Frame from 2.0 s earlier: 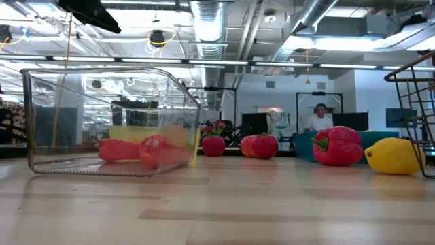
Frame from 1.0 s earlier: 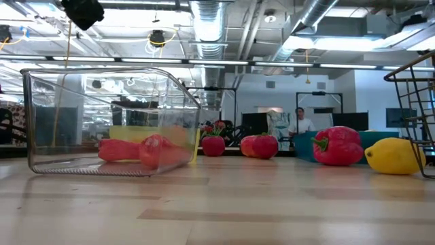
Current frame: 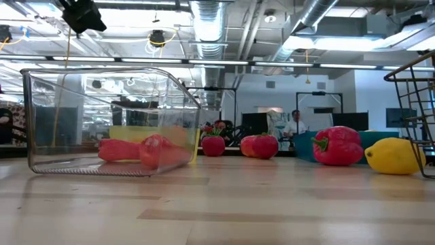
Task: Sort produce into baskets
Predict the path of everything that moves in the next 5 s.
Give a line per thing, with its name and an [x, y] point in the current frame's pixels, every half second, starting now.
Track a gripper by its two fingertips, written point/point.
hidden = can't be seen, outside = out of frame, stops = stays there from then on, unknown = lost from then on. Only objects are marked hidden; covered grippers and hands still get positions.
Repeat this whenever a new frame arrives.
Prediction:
robot's left gripper: [104, 28]/outside [84, 22]/outside [35, 38]/outside [6, 66]/outside outside outside outside outside outside outside outside
robot's right gripper: outside outside outside outside/[326, 16] outside/[324, 17] stops

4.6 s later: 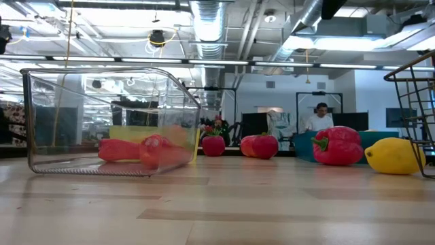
yellow bell pepper: hidden hidden hidden [193, 2] [263, 20] [311, 77] [330, 104] [331, 122] hidden hidden hidden
robot's left gripper: outside outside [45, 5]/outside outside [267, 28]/[274, 11] [316, 89]/[330, 78] [327, 112]/[345, 104] [325, 115]/[345, 107] [310, 109]/[327, 102] [279, 69]/[287, 60] [246, 59]/[248, 46]
robot's right gripper: outside/[324, 17] outside/[322, 17] outside/[336, 20] outside outside outside outside outside outside outside outside

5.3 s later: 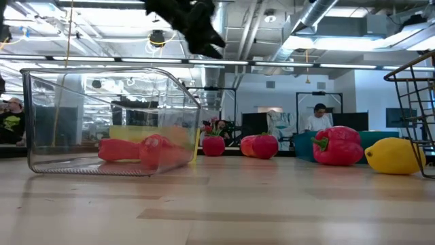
robot's left gripper: [221, 58]/[224, 48] [182, 60]/[187, 51] [171, 69]/[175, 57] [173, 68]/[176, 56] [175, 65]/[177, 52] [174, 66]/[178, 55] [174, 66]/[178, 55] [174, 66]/[178, 55] [174, 66]/[178, 55] [173, 66]/[178, 55] [169, 71]/[176, 57]
robot's right gripper: outside/[310, 4] [300, 17]/[309, 24] [306, 54]/[303, 57] [309, 70]/[305, 70] [300, 59]/[295, 66] [320, 65]/[306, 69] [339, 104]/[318, 100] [351, 127]/[324, 118] [348, 143]/[322, 129] [351, 149]/[326, 135] [346, 147]/[327, 136]

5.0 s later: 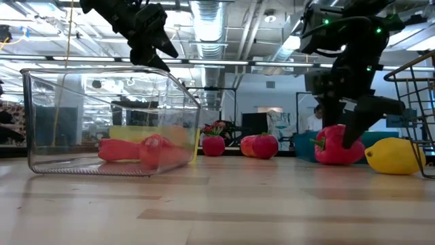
red bell pepper: [339, 145] [330, 140] [309, 140] [294, 143] [285, 145] [283, 145] [284, 145] [284, 145] [283, 145] [283, 145] [284, 137]
robot's right gripper: [346, 147]/[327, 136] [329, 137]/[315, 128] [305, 111]/[298, 106] [309, 110]/[304, 108] [284, 102]/[284, 101] [285, 102]/[284, 102] [282, 100]/[287, 103] [277, 107]/[292, 113] [272, 140]/[288, 139] [274, 143]/[288, 141] [274, 130]/[288, 131]

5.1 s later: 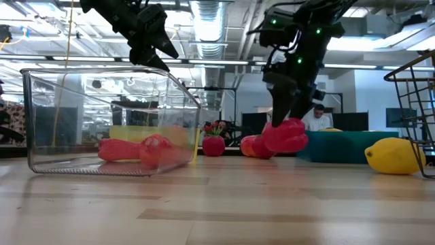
red bell pepper: [284, 135] [300, 103] [326, 114] [330, 127] hidden hidden hidden hidden hidden hidden hidden
robot's right gripper: [273, 124]/[287, 126] [289, 92]/[304, 97] [313, 107]/[329, 107] [316, 125]/[332, 122] [317, 126]/[333, 123] [310, 95]/[324, 98] [304, 80]/[311, 96] [328, 87]/[324, 110] [356, 114]/[355, 135] [389, 146]/[372, 152] [406, 165]/[383, 166]

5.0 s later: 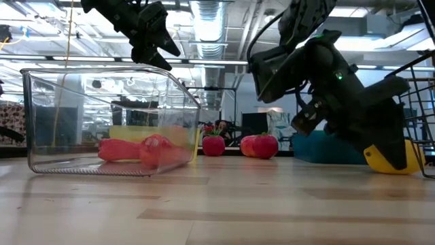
yellow lemon: [395, 156] [356, 143] [306, 127] [222, 98] [188, 84] [178, 122] [178, 123] [177, 135] hidden hidden hidden
robot's left gripper: [171, 69]/[179, 56] [172, 69]/[179, 56] [169, 58]/[176, 47] [165, 47]/[174, 38] [165, 46]/[175, 36] [165, 46]/[175, 36] [165, 46]/[175, 36] [165, 46]/[175, 36] [166, 46]/[175, 36] [184, 54]/[194, 45] [204, 76]/[214, 73]
robot's right gripper: [406, 165]/[383, 166] [391, 162]/[379, 164] [301, 129]/[299, 134] [202, 95]/[210, 99] [179, 75]/[188, 81] [168, 111]/[178, 114] [168, 111]/[178, 114] [167, 111]/[180, 115] [193, 70]/[204, 77] [220, 38]/[229, 46] [232, 50]/[241, 58]

